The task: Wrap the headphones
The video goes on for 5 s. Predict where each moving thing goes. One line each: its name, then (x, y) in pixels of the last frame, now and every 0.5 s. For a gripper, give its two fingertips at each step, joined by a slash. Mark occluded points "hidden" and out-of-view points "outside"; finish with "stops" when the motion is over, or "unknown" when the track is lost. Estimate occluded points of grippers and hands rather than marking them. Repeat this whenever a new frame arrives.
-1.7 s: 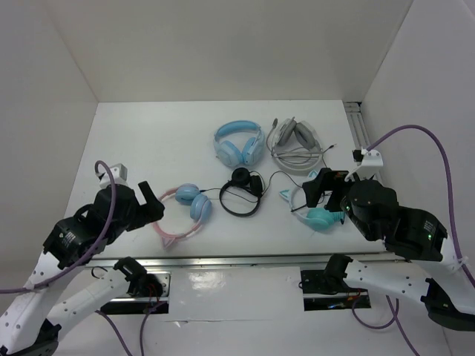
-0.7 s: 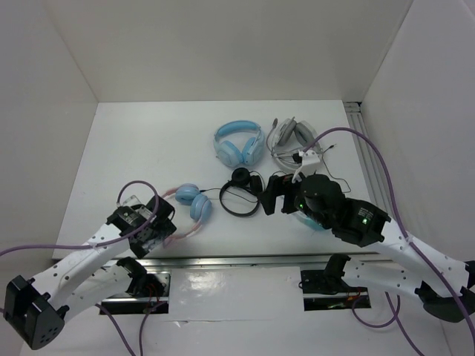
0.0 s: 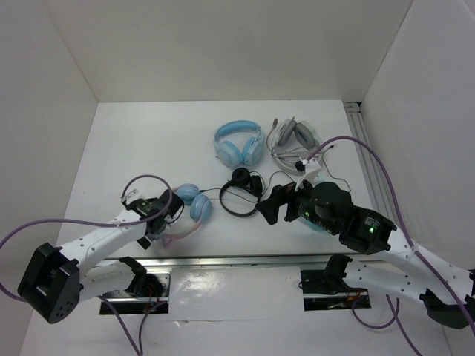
pink and blue cat-ear headphones: (183, 214) (183, 214) (183, 213) (183, 201) (170, 169) (161, 161) (154, 168) (146, 178) (142, 183) (140, 173) (143, 159)
robot's left gripper: (147, 240)/(165, 223) (148, 238)/(162, 223) (155, 230)/(157, 227) (156, 228)/(158, 227) (134, 179)/(136, 178) (121, 166)/(124, 165) (111, 170)/(113, 169) (109, 177)/(112, 176) (113, 178)/(115, 178) (110, 174)/(111, 173) (121, 168)/(123, 166)
robot's right gripper: (257, 204)/(279, 195) (255, 206)/(276, 196) (258, 205)/(278, 195) (258, 204)/(279, 194) (259, 188)/(281, 172) (238, 186)/(256, 163) (246, 179)/(247, 177) (250, 175)/(250, 175) (244, 179)/(250, 171) (243, 185)/(243, 185) (237, 187)/(237, 187)

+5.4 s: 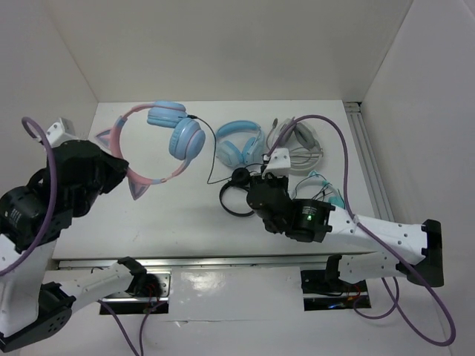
pink and blue cat-ear headphones: (153, 145) (122, 148) (169, 170) (195, 201) (209, 231) (209, 243) (211, 243) (214, 237) (207, 229) (196, 217) (185, 203)
robot's left gripper: (122, 163)/(124, 161) (96, 169)/(98, 167) (126, 176)/(129, 175) (167, 189)/(170, 190) (195, 204)/(197, 206) (194, 210)/(195, 213) (200, 212)/(201, 214) (196, 209)/(198, 211) (193, 205)/(194, 207) (167, 191)/(169, 193) (154, 187)/(156, 187)
robot's right gripper: (267, 171)/(267, 171) (249, 190)/(249, 190) (229, 217)/(229, 217) (249, 199)/(249, 199) (248, 157)/(248, 157) (256, 137)/(256, 137) (244, 140)/(244, 140) (243, 135)/(243, 135) (229, 150)/(229, 150) (217, 168)/(217, 168) (211, 182)/(211, 182)

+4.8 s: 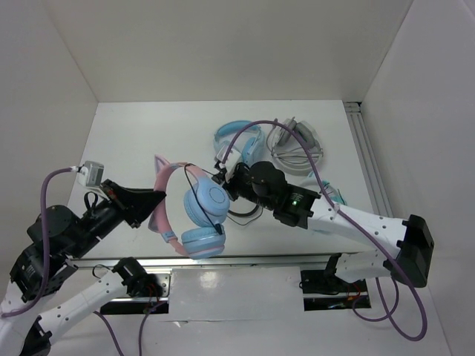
pink and blue cat-ear headphones: (190, 209) (178, 194) (180, 179) (175, 173) (162, 162) (157, 156) (151, 152) (147, 157) (166, 175) (172, 189) (184, 206)
robot's left gripper: (163, 190)/(165, 191) (150, 185)/(151, 185) (151, 176)/(153, 175) (147, 175)/(149, 175) (135, 169)/(137, 168) (131, 165)/(132, 164) (122, 162)/(124, 160) (115, 166)/(117, 165) (129, 179)/(132, 178) (135, 187)/(138, 187) (152, 194)/(155, 194)
robot's right gripper: (213, 177)/(213, 177) (208, 193)/(208, 193) (192, 224)/(192, 224) (181, 251)/(181, 247) (177, 270)/(176, 263) (171, 300)/(169, 292) (169, 316)/(166, 308) (155, 304)/(155, 304) (154, 267)/(154, 267) (165, 243)/(165, 243) (190, 209)/(190, 209)

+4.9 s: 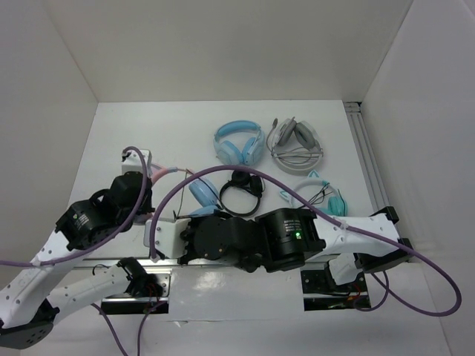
pink and blue cat-ear headphones: (182, 202) (191, 218) (196, 235) (196, 233) (195, 209) (204, 186) (211, 184) (205, 180) (192, 171) (189, 167) (186, 166)
robot's left gripper: (146, 192)/(148, 192) (163, 199)/(166, 200) (178, 210)/(180, 212) (176, 207)/(178, 209) (165, 189)/(167, 190) (169, 170)/(172, 171) (182, 165)/(184, 167) (179, 158)/(181, 159) (157, 154)/(159, 154) stops
robot's right gripper: (181, 221)/(181, 221) (208, 189)/(208, 189) (221, 173)/(221, 173) (223, 160)/(223, 160) (222, 147)/(222, 147) (226, 131)/(226, 131) (221, 135)/(221, 135) (209, 149)/(209, 147) (200, 164)/(200, 161) (195, 175)/(195, 171) (194, 178)/(194, 174)

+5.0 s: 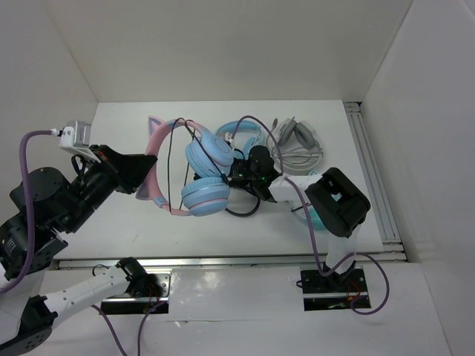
pink and blue cat-ear headphones: (186, 166) (183, 165) (167, 152) (169, 164) (166, 179) (171, 198) (182, 213) (190, 225) (192, 229) (193, 224) (188, 226)
robot's left gripper: (154, 155)/(156, 155) (148, 154)/(150, 154) (130, 158)/(133, 157) (131, 169)/(134, 168) (129, 183)/(132, 183) (132, 188)/(135, 188) (157, 195)/(159, 196) (174, 205)/(176, 206) (177, 199)/(179, 201) (175, 198)/(177, 200) (167, 201)/(169, 203)
robot's right gripper: (193, 178)/(194, 175) (191, 181)/(191, 181) (182, 231)/(182, 231) (171, 260)/(171, 260) (174, 251)/(174, 251) (177, 241)/(177, 241) (190, 223)/(190, 223) (201, 208)/(201, 208) (212, 194)/(212, 193) (223, 181)/(223, 178) (237, 164)/(238, 160)

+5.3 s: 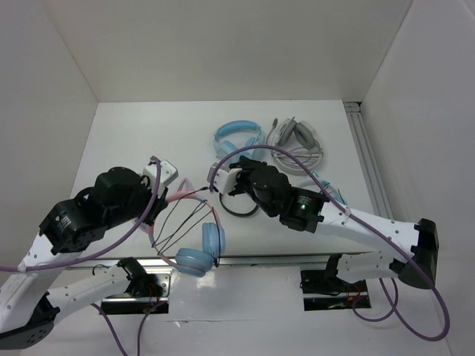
pink and blue cat-ear headphones: (183, 231) (181, 219) (182, 204) (176, 177) (175, 162) (174, 149) stops
robot's left gripper: (165, 201)/(167, 203) (157, 193)/(160, 195) (155, 185)/(158, 186) (148, 169)/(151, 169) (146, 159)/(148, 159) (147, 145)/(149, 145) (145, 151)/(157, 148) (119, 130)/(146, 123) (128, 197)/(154, 199) (132, 209)/(156, 210) (130, 211)/(155, 213)
robot's right gripper: (239, 161)/(240, 157) (243, 153)/(245, 149) (240, 145)/(247, 138) (244, 162)/(273, 143) (247, 174)/(275, 156) (240, 185)/(266, 166) (238, 188)/(264, 170) (242, 189)/(268, 177) (279, 195)/(303, 185) (286, 198)/(311, 188) (290, 198)/(314, 188)

